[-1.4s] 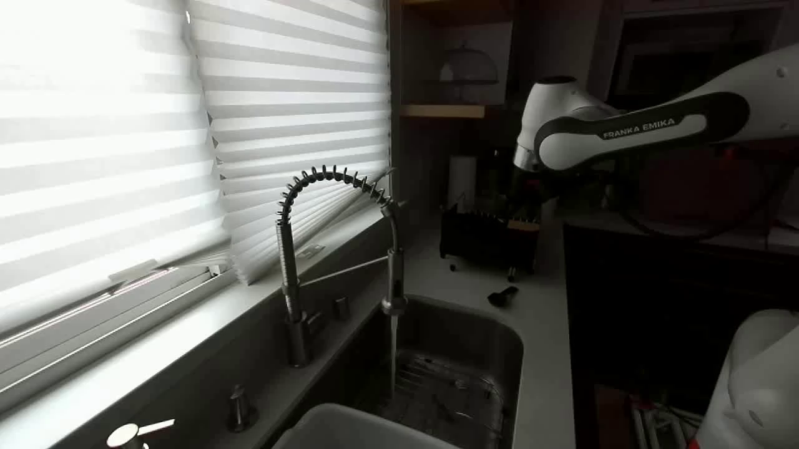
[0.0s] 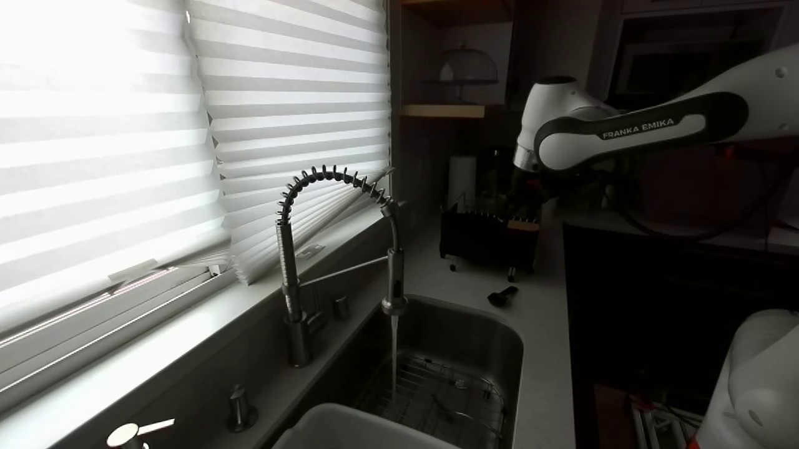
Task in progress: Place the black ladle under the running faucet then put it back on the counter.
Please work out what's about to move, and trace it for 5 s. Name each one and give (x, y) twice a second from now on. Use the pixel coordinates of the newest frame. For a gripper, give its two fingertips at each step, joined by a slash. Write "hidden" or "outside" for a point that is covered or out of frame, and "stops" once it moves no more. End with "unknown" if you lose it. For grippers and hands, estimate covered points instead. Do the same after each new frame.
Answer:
black ladle: (502, 297) (502, 297) (502, 297) (502, 297) (502, 297) (502, 297) (502, 297) (501, 296) (500, 295) (495, 293) (471, 294)
gripper: (529, 218)/(504, 228) (533, 243)/(506, 253) (528, 258)/(497, 260) (527, 274)/(496, 272) (528, 282)/(497, 278) (524, 292)/(497, 286) (518, 298)/(497, 293) (512, 298)/(503, 296) (511, 298)/(503, 296) (499, 293)/(491, 292) (476, 292)/(467, 292)

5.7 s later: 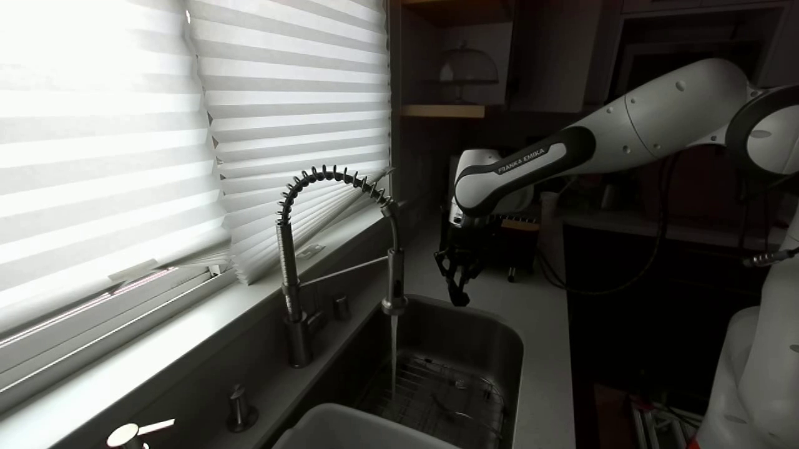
black ladle: (458, 294) (441, 297) (416, 310) (405, 313) (401, 315) (399, 318) (398, 320) (399, 321) (403, 320) (409, 318) (415, 316)
gripper: (460, 292)/(451, 291) (443, 292)/(435, 291) (414, 307)/(405, 307) (404, 312)/(395, 312) (397, 316)/(388, 314) (395, 317)/(386, 315) (396, 319)/(387, 317) (397, 320)/(388, 319) (397, 320)/(388, 319) (399, 320)/(390, 318) (415, 313)/(406, 312)

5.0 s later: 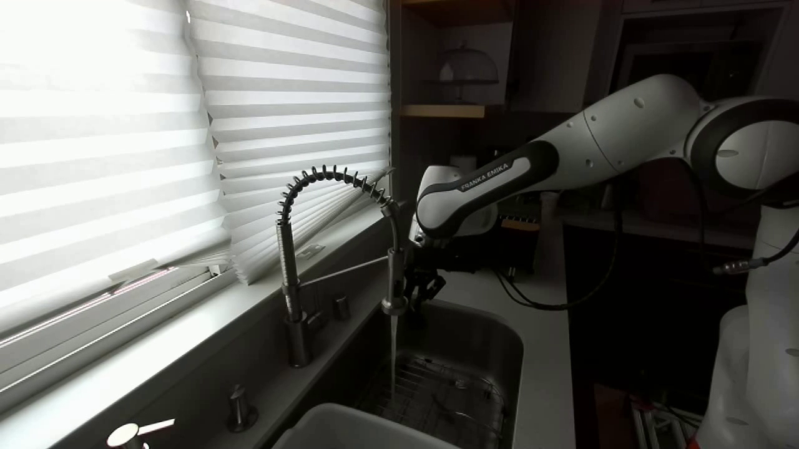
black ladle: (415, 316) (425, 302) (436, 287) (450, 275) (469, 274) (481, 283) (482, 293) (487, 299) stops
gripper: (415, 313)/(406, 312) (427, 299)/(419, 300) (435, 282)/(426, 282) (455, 271)/(447, 270) (480, 273)/(472, 270) (490, 282)/(483, 279) (491, 294)/(485, 291) (496, 299)/(490, 296) (502, 299)/(486, 291) (504, 282)/(478, 269) (512, 256)/(479, 251)

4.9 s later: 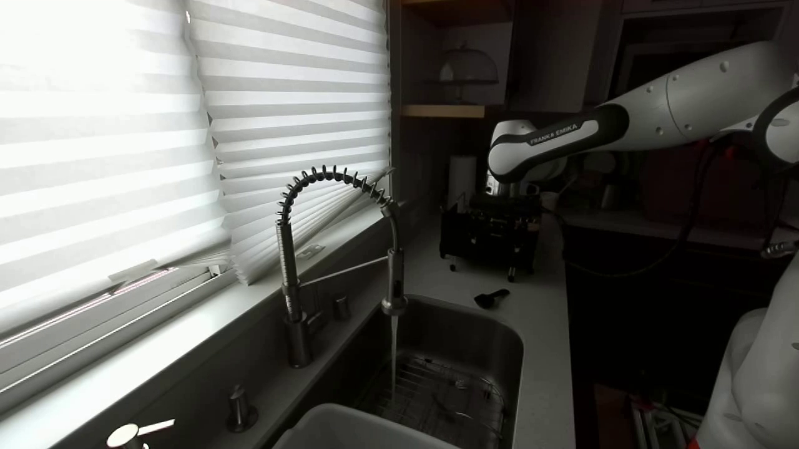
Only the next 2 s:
gripper: (511, 259)/(478, 253) (517, 240)/(482, 241) (515, 228)/(484, 237) (515, 214)/(484, 223) (516, 206)/(484, 215)

